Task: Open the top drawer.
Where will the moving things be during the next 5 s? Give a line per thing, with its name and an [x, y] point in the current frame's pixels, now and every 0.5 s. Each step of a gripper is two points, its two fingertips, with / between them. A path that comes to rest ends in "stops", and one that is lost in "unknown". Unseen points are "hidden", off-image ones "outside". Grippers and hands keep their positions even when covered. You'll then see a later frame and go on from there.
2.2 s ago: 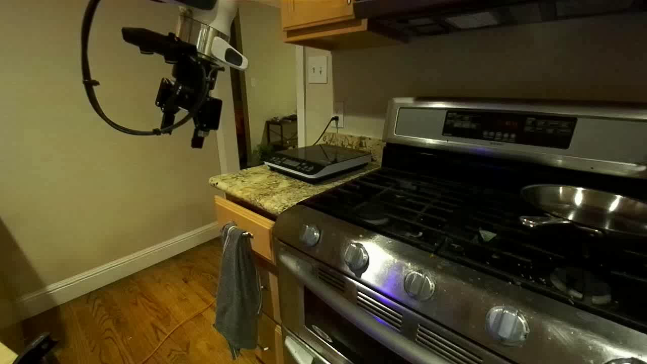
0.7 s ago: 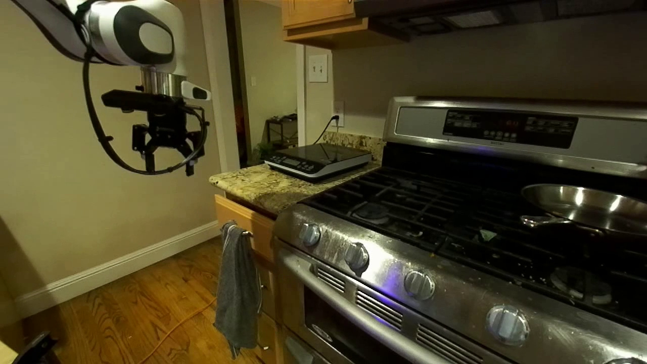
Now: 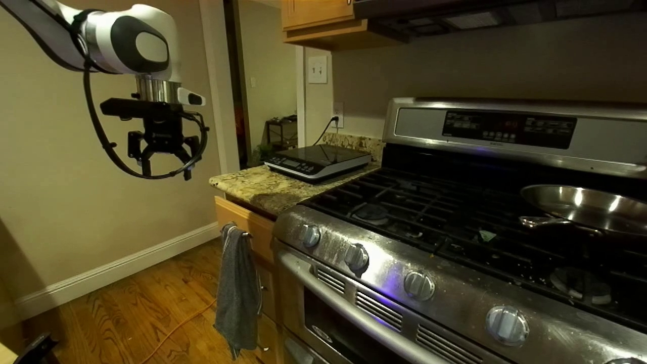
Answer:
gripper: [188, 179]/[151, 176] [196, 191]/[160, 193] [200, 204]/[166, 212] [201, 203]/[167, 212] [217, 205]/[186, 218] [224, 218]/[195, 232] [227, 221]/[199, 236] [228, 225]/[201, 240] [231, 224]/[206, 241] [236, 220]/[214, 238] [237, 223]/[215, 241]

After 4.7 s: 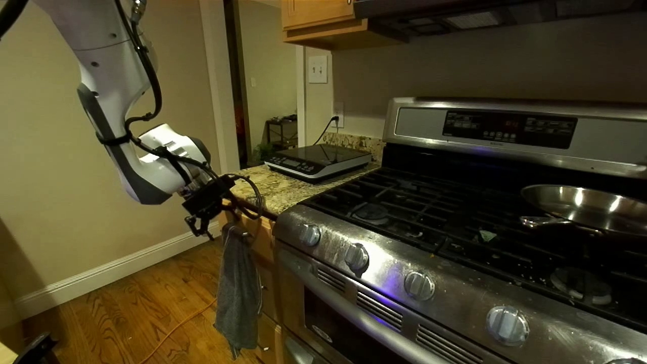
wooden drawer with knives: [246, 229] [246, 229] [246, 229] [246, 229] [246, 229] [245, 230] [242, 233] [229, 240] [217, 247] [208, 252] [207, 252]
gray dish towel: [238, 290] [237, 291] [236, 292] [236, 292] [236, 292] [233, 293] [226, 297] [203, 308] [179, 318] [163, 325] [162, 325]
gripper: [236, 220]/[214, 239] [237, 227]/[220, 242] [238, 228]/[231, 234] [237, 229]/[232, 233] [237, 229]/[232, 233] [237, 229]/[232, 233] [227, 233]/[221, 237] [191, 247]/[184, 252] [158, 260]/[151, 265] [146, 258]/[123, 273] [127, 240]/[89, 263]

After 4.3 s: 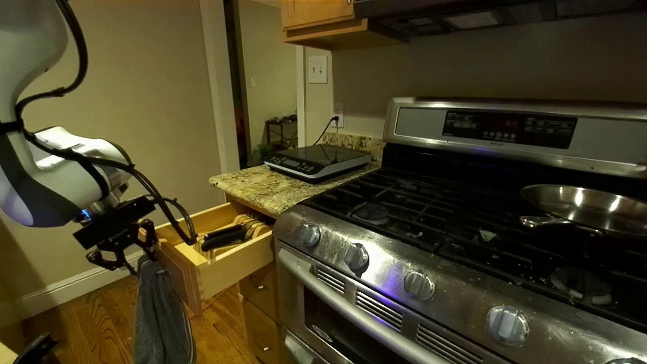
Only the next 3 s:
gripper: [151, 260]/[135, 272] [131, 246]/[95, 268] [133, 228]/[97, 250] [153, 216]/[119, 236] [157, 222]/[123, 242] [158, 233]/[122, 251] [148, 237]/[110, 253]

